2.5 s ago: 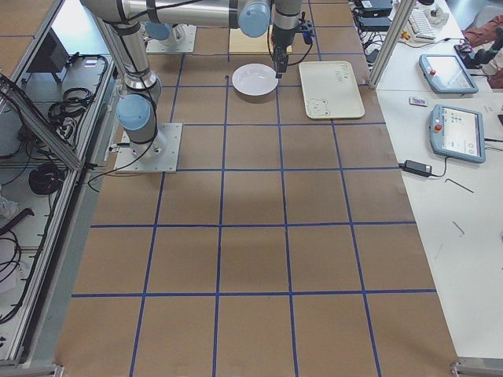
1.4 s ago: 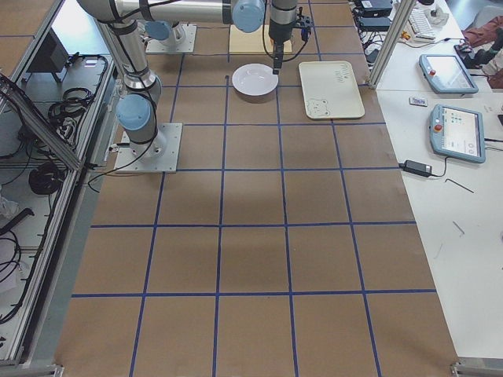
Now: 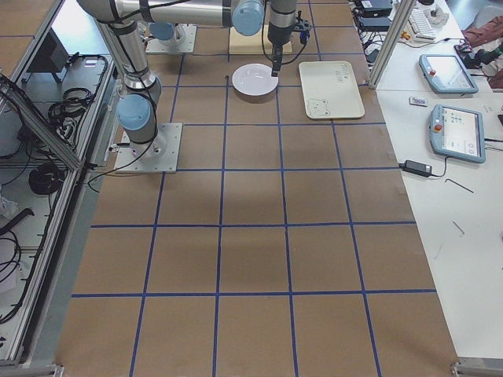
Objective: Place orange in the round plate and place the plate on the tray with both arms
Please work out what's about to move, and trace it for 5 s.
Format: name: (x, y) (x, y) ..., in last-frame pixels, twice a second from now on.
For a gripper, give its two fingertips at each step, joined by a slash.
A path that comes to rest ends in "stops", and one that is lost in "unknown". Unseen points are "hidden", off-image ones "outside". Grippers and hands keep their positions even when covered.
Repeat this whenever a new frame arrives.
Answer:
robot's left gripper: (281, 7)/(280, 18) (279, 25)/(279, 36) (277, 32)/(276, 40) (273, 35)/(273, 43) (258, 55)/(258, 64) (254, 68)/(256, 77) (267, 44)/(270, 54) (267, 4)/(271, 13) outside outside outside
robot's right gripper: (275, 60)/(274, 76) (275, 60)/(275, 76) (275, 60)/(275, 76) (276, 60)/(275, 77) (276, 61)/(275, 77) (276, 62)/(275, 78) (276, 66)/(275, 82) (280, 76)/(279, 93) (273, 81)/(272, 99) (266, 84)/(266, 103) (261, 80)/(263, 98)

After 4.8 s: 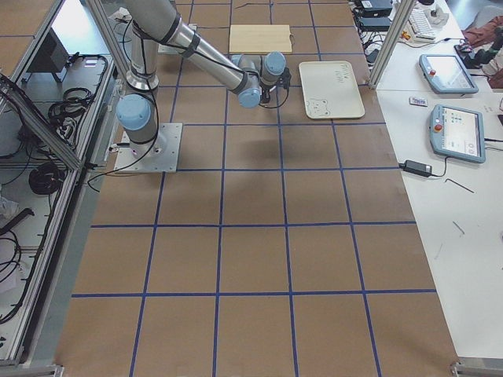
white round plate: (255, 79) (255, 79) (255, 79) (255, 78) (257, 75) (258, 71) (266, 67) (284, 67) (301, 73) (318, 79) (326, 81)
robot's right gripper: (262, 80)/(264, 98) (261, 82)/(263, 99) (262, 84)/(263, 98) (263, 86)/(264, 97) (263, 89)/(264, 92) (269, 87)/(269, 89) (282, 78)/(282, 79) (310, 75)/(311, 77) (332, 82)/(332, 84) (337, 88)/(337, 89) (336, 91)/(336, 93)

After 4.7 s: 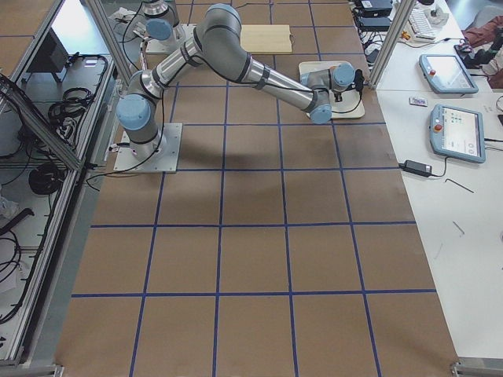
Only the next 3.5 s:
robot's right gripper: (336, 90)/(337, 91) (336, 92)/(336, 94) (338, 86)/(340, 102) (328, 74)/(329, 93) (295, 52)/(294, 70) (285, 48)/(284, 65) (285, 52)/(284, 66) (287, 48)/(286, 63)

